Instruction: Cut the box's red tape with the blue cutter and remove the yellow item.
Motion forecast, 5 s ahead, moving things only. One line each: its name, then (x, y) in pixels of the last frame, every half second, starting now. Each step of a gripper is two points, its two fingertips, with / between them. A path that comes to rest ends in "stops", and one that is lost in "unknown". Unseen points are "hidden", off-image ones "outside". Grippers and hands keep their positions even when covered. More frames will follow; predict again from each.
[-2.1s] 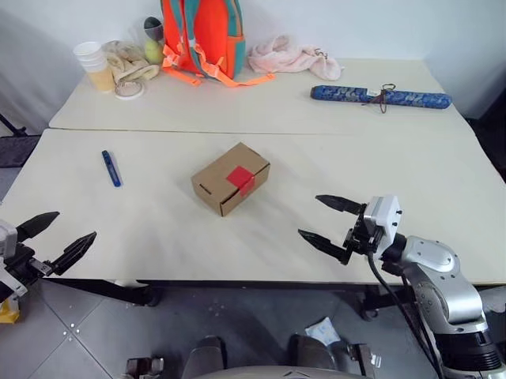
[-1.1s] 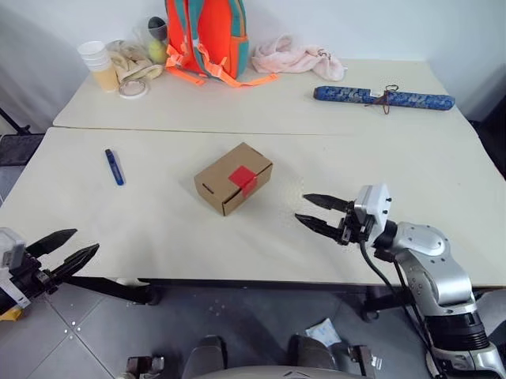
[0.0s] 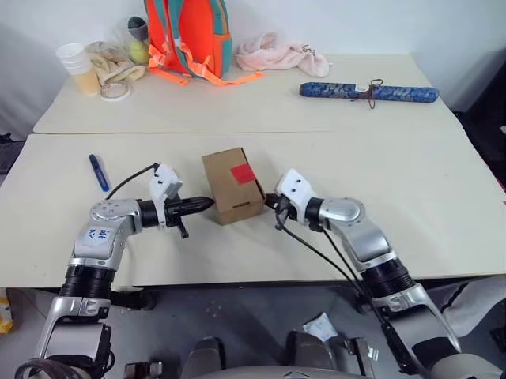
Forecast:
cardboard box with red tape: (233, 186) (249, 197) (258, 203) (265, 205) (272, 207) stops
blue cutter: (99, 173) (103, 171) (107, 170) (108, 169) (110, 168) (113, 167) (113, 167) (113, 167) (114, 167) (125, 178) (172, 217)
left gripper: (213, 200)/(213, 203) (236, 220)/(236, 223) (188, 223)/(197, 229) (124, 220)/(146, 232) (61, 217)/(94, 235) (37, 209)/(73, 216) (71, 186)/(102, 187) (99, 167)/(124, 164) (107, 168)/(119, 166) (124, 179)/(128, 180) (173, 215)/(174, 221)
right gripper: (262, 197)/(262, 201) (282, 206)/(282, 209) (295, 201)/(294, 215) (307, 188)/(303, 216) (318, 174)/(312, 217) (308, 170)/(304, 215) (304, 167)/(300, 214) (300, 163)/(296, 211) (300, 162)/(293, 208) (304, 165)/(297, 211) (308, 194)/(304, 241)

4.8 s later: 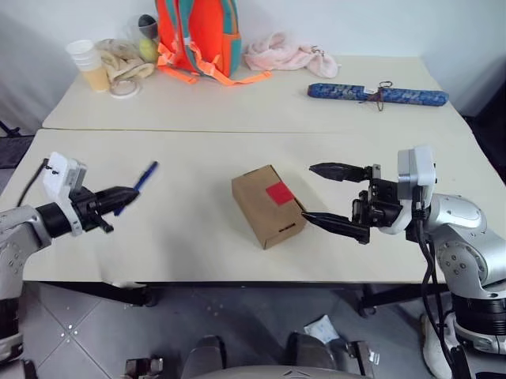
cardboard box with red tape: (270, 206) (281, 206) (285, 206) (285, 206) (285, 206) (285, 206) (285, 206) (283, 205) (279, 204) stops
blue cutter: (136, 189) (226, 259) (271, 260) (271, 259) (271, 259) (271, 259) (271, 259) (271, 259) (270, 252) (270, 247) (276, 247)
left gripper: (138, 189)/(139, 193) (227, 254)/(226, 262) (262, 255)/(261, 261) (262, 256)/(261, 262) (262, 256)/(261, 262) (262, 256)/(261, 262) (263, 256)/(262, 262) (263, 256)/(262, 262) (259, 248)/(259, 255) (258, 241)/(258, 250) (265, 243)/(265, 251)
right gripper: (308, 167)/(301, 214) (307, 234)/(308, 281) (283, 261)/(283, 266) (282, 259)/(282, 264) (268, 259)/(268, 264) (274, 256)/(274, 260) (276, 255)/(276, 259) (262, 256)/(262, 260) (268, 251)/(269, 255) (273, 244)/(276, 249) (266, 245)/(267, 249)

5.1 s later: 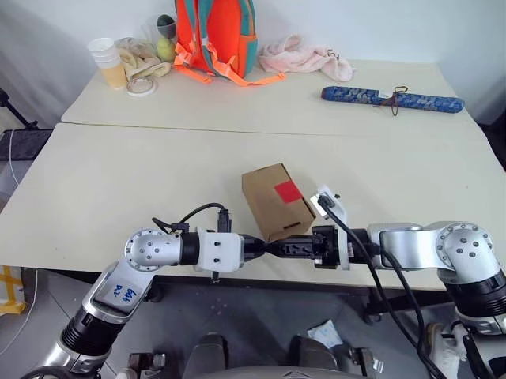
blue cutter: (277, 247) (277, 246) (277, 247) (278, 248) (356, 208) (342, 155) (323, 165) (315, 170) (316, 173) (318, 178) (322, 182)
left gripper: (266, 243)/(266, 251) (265, 242)/(265, 250) (243, 239)/(245, 259) (217, 234)/(221, 270) (225, 189)/(226, 194) (282, 184)/(282, 187) (276, 182)/(276, 185) stops
right gripper: (265, 246)/(266, 249) (269, 245)/(271, 248) (281, 245)/(283, 249) (295, 246)/(296, 250) (372, 211)/(373, 215) (348, 156)/(349, 160) (328, 166)/(329, 170) (319, 171)/(319, 174) (319, 174)/(320, 178) (321, 178)/(321, 182) (326, 183)/(327, 187)

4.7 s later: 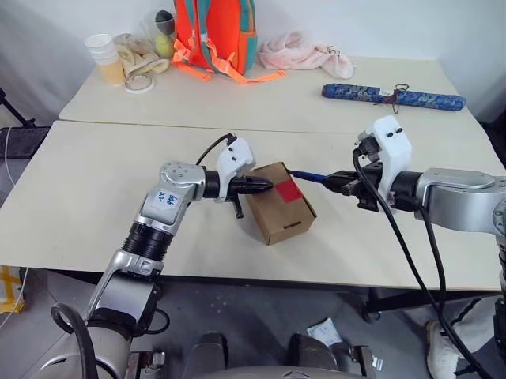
blue cutter: (319, 178) (325, 184) (330, 188) (332, 189) (333, 192) (336, 195) (342, 201) (353, 212) (379, 195) (425, 182) (422, 191)
left gripper: (274, 184)/(274, 187) (277, 184)/(277, 187) (280, 184)/(280, 187) (284, 184)/(284, 187) (287, 185)/(287, 188) (289, 186)/(289, 189) (288, 186)/(288, 189) (287, 186)/(287, 189) (282, 186)/(282, 190) (267, 178)/(267, 182) (253, 195)/(253, 199)
right gripper: (322, 179)/(323, 183) (329, 186)/(330, 190) (335, 189)/(335, 194) (337, 191)/(336, 196) (340, 196)/(338, 201) (347, 202)/(342, 208) (354, 209)/(349, 215) (366, 219)/(362, 225) (394, 206)/(389, 211) (432, 196)/(427, 200) (381, 197)/(377, 203)

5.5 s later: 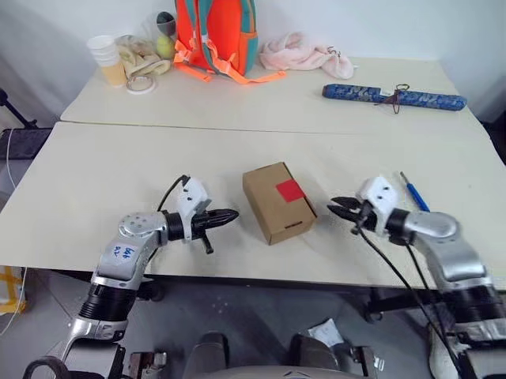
cardboard box with red tape: (279, 203) (271, 214) (268, 224) (268, 226) (269, 226) (273, 226) (275, 226) (277, 226) (276, 226) (276, 226) (283, 225)
left gripper: (239, 212)/(239, 216) (245, 220)/(245, 223) (227, 230)/(227, 233) (240, 222)/(240, 225) (264, 212)/(264, 215) (264, 211)/(264, 214) (264, 212)/(264, 215) (264, 212)/(264, 215) (264, 212)/(264, 215) (263, 212)/(263, 215) (268, 211)/(268, 214)
right gripper: (330, 199)/(327, 206) (300, 215)/(300, 218) (302, 226)/(300, 232) (308, 218)/(298, 229) (307, 213)/(289, 227) (316, 218)/(297, 230) (319, 223)/(306, 231) (314, 226)/(313, 228) (307, 223)/(307, 225) (296, 225)/(296, 227) (301, 222)/(301, 225)

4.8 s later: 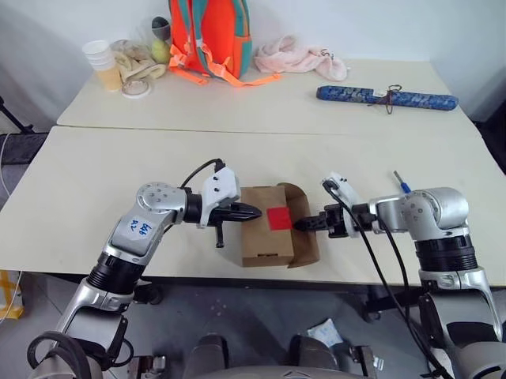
cardboard box with red tape: (275, 226) (294, 223) (372, 205) (376, 208) (378, 210) (376, 211) (374, 212) (375, 214) (372, 216) (367, 217) (359, 218)
blue cutter: (417, 202) (427, 206) (424, 203) (423, 203) (423, 203) hidden hidden hidden hidden hidden hidden
yellow plush toy: hidden hidden (367, 209) (368, 212) (366, 214) (358, 215) (350, 217) (349, 218) (342, 220) (337, 220) (324, 223)
left gripper: (262, 212)/(262, 215) (277, 211)/(277, 214) (331, 211)/(331, 214) (328, 210)/(328, 213) (346, 202)/(346, 205) (342, 208)/(342, 212) (338, 215)/(338, 218) (336, 214)/(336, 217) (325, 218)/(325, 221) (313, 217)/(314, 222) (274, 211)/(280, 226)
right gripper: (293, 224)/(293, 227) (312, 220)/(312, 222) (389, 188)/(390, 190) (394, 188)/(395, 190) (397, 188)/(398, 190) (400, 191)/(401, 193) (404, 194)/(405, 197) (411, 202)/(412, 204) (413, 207)/(413, 209) (406, 209)/(406, 211) (390, 208)/(391, 211)

